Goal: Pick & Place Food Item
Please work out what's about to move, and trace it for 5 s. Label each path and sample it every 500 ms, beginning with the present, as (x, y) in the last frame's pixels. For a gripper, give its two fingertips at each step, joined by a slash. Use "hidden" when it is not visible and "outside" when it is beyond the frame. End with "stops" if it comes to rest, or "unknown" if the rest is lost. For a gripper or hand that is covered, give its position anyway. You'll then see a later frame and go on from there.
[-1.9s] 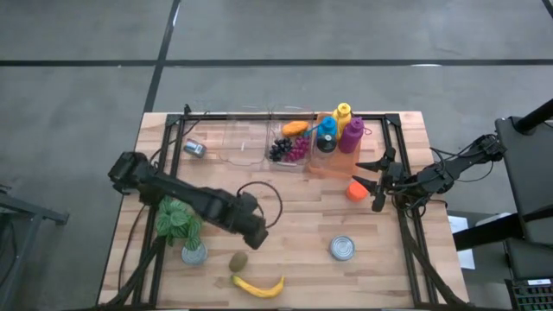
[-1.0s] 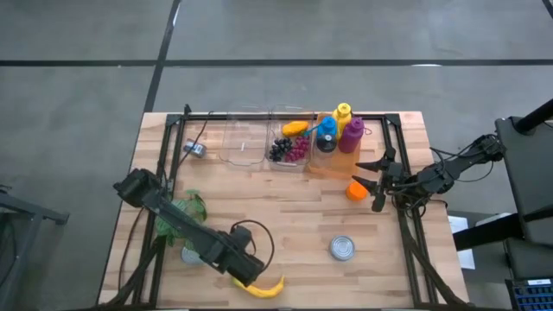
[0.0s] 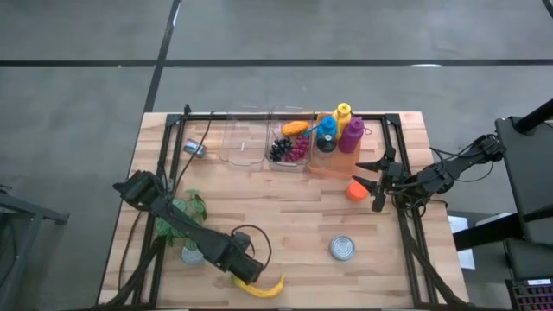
robot's left gripper: (233, 260)/(248, 269) (233, 261)/(245, 268) (234, 262)/(244, 268) (240, 254)/(250, 260) (256, 223)/(265, 230) (272, 171)/(282, 177) (276, 124)/(286, 128) (280, 124)/(290, 128) (284, 135)/(293, 139) (285, 140)/(294, 143) (283, 138)/(297, 144)

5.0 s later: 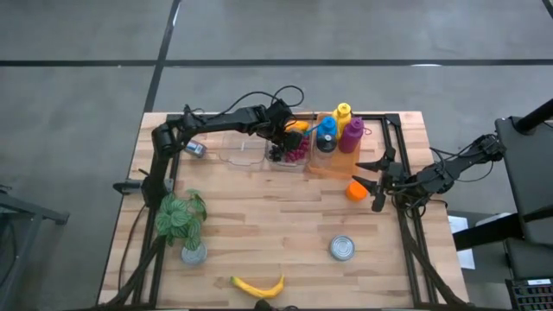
robot's left gripper: (283, 138)/(297, 144) (282, 130)/(296, 137) (279, 140)/(293, 154) (277, 190)/(286, 213) (265, 229)/(268, 257) (262, 251)/(262, 278) (256, 265)/(254, 292) (250, 275)/(245, 301) (247, 279)/(242, 303) (247, 277)/(242, 301) (247, 280)/(243, 296)

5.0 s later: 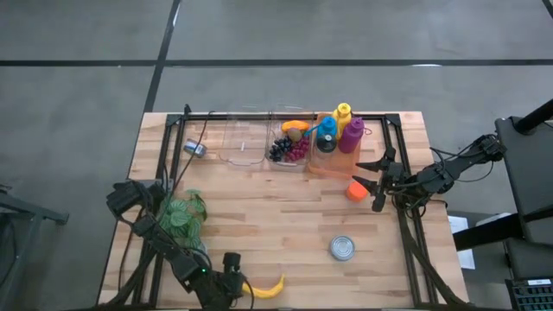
yellow banana: (258, 289) (259, 280) (261, 279) (266, 265) (282, 208) (287, 162) (283, 146) (284, 137) (285, 129) (285, 123) (283, 126)
robot's left gripper: (247, 280)/(243, 296) (246, 283)/(245, 289) (247, 284)/(246, 288) (253, 277)/(253, 282) (272, 218)/(273, 222) (275, 174)/(277, 178) (274, 159)/(276, 162) (277, 135)/(279, 138) (286, 133)/(289, 135) (281, 131)/(283, 133) (277, 134)/(280, 135)

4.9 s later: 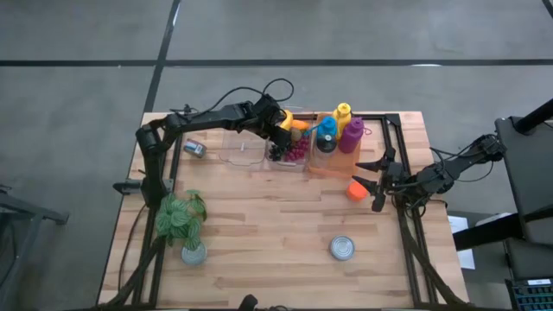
robot's left gripper: (277, 134)/(280, 135) (276, 133)/(280, 135) (274, 131)/(283, 137) (276, 128)/(286, 136) (283, 138)/(290, 152) (262, 151)/(266, 169) (236, 148)/(239, 167) (236, 148)/(240, 166) (237, 148)/(240, 167) (237, 152)/(240, 170) (236, 157)/(238, 174)

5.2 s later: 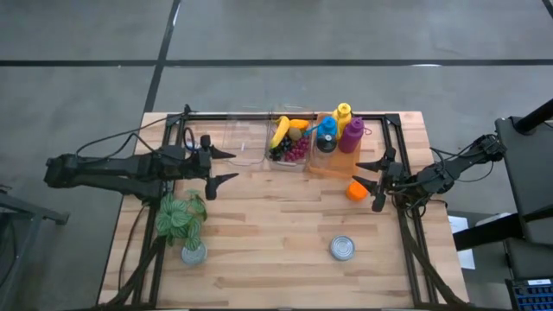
robot's right gripper: (353, 176)/(356, 165) (353, 176)/(356, 165) (353, 176)/(356, 165) (355, 175)/(358, 165) (366, 186)/(372, 177) (365, 191)/(376, 182) (358, 192)/(372, 180) (352, 192)/(366, 182) (351, 195)/(364, 185) (351, 197)/(364, 187) (354, 196)/(362, 189)

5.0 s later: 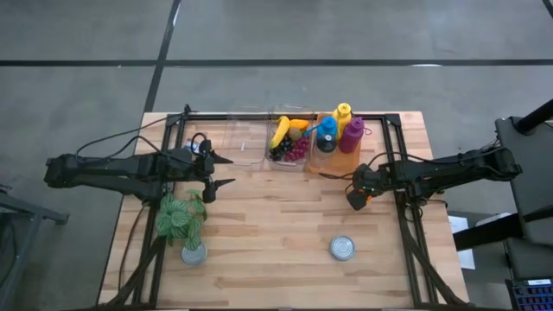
round orange: (360, 194) (360, 194) (351, 183) (333, 173) (317, 167) (308, 154) (301, 126) (292, 116) (289, 123) (289, 126) (290, 128)
robot's right gripper: (354, 196)/(362, 189) (354, 196)/(362, 190) (346, 188)/(354, 182) (326, 176)/(333, 168) (308, 179)/(315, 169) (303, 162)/(310, 150) (297, 132)/(303, 122) (286, 122)/(292, 113) (285, 128)/(291, 119) (286, 132)/(292, 123) (286, 133)/(292, 124)

